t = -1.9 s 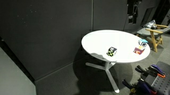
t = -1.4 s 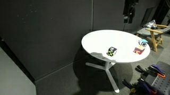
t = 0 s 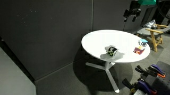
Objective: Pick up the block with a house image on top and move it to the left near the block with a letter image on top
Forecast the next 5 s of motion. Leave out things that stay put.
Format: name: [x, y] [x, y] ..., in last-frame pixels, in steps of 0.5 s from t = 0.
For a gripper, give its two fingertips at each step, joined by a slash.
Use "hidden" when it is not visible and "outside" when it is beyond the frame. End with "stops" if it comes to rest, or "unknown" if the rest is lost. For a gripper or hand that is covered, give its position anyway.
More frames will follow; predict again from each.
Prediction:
gripper: [133, 22]/[125, 22] [132, 26]/[125, 26] [131, 30]/[124, 31] [131, 30]/[124, 31] [131, 31]/[124, 32] [136, 33]/[129, 35] [138, 37]/[132, 39] [138, 41]/[132, 43] [139, 43]/[133, 45] [141, 44]/[135, 46] [143, 44]/[137, 46]

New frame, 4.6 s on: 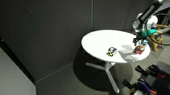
orange and purple soft block with house picture: [139, 50] [139, 50] [139, 50] [139, 50] [139, 49] [139, 47] [137, 44] [133, 42] [129, 42] [124, 42] [120, 43]
gripper: [142, 44]/[136, 46] [143, 44]/[137, 46] [143, 45]/[137, 48] [142, 46]/[137, 48] [141, 47]/[138, 48] [140, 45]/[138, 46] [138, 42]/[136, 42] [134, 38]/[133, 39] [130, 37]/[128, 38] [125, 38]/[124, 39] [121, 40]/[120, 41]

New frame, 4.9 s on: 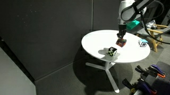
orange and purple soft block with house picture: [121, 43] [121, 45] [125, 47] [126, 49] [126, 51] [125, 53] [124, 54] stops
gripper: [122, 39]/[120, 40] [121, 42]/[119, 43] [125, 44]/[123, 45] [129, 47]/[127, 48] [127, 49]/[125, 49] [127, 50]/[125, 50] [128, 50]/[122, 50] [130, 49]/[121, 49] [129, 46]/[122, 48] [129, 44]/[123, 47] [130, 42]/[125, 45]

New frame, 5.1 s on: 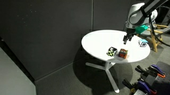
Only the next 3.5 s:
gripper: [130, 41]/[125, 44] [130, 39]/[126, 41] [130, 39]/[127, 41] [130, 38]/[126, 41] [129, 33]/[126, 36] [134, 33]/[132, 36] [139, 32]/[135, 35] [141, 33]/[137, 35]

